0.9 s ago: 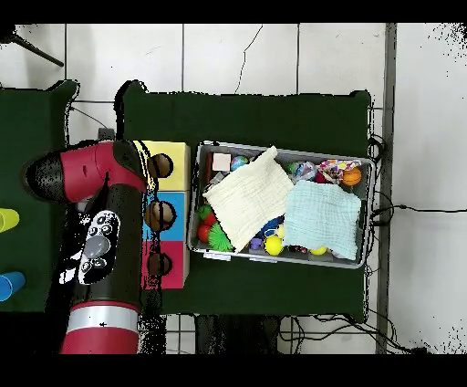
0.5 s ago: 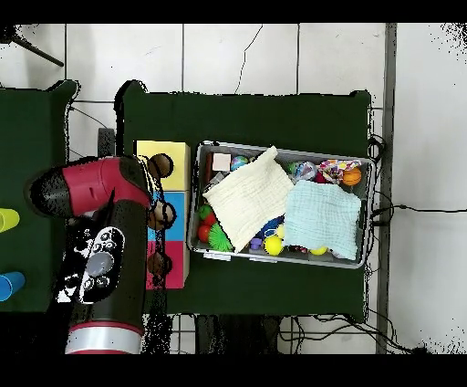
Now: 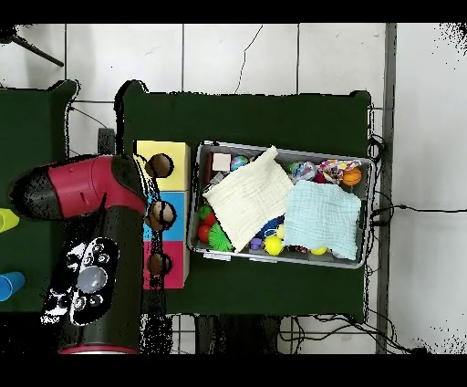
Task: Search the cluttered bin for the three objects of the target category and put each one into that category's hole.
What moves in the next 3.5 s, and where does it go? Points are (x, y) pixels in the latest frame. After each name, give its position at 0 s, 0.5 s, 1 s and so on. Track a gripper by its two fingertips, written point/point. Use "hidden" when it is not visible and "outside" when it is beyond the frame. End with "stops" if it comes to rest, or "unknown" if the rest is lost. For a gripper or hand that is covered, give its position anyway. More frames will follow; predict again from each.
gripper: (113, 163)/(128, 162) (105, 156)/(123, 156) (126, 152)/(144, 153) (145, 162)/(163, 163) (153, 165)/(169, 167) (164, 168)/(181, 170) (183, 174)/(200, 176) (199, 180)/(215, 182)

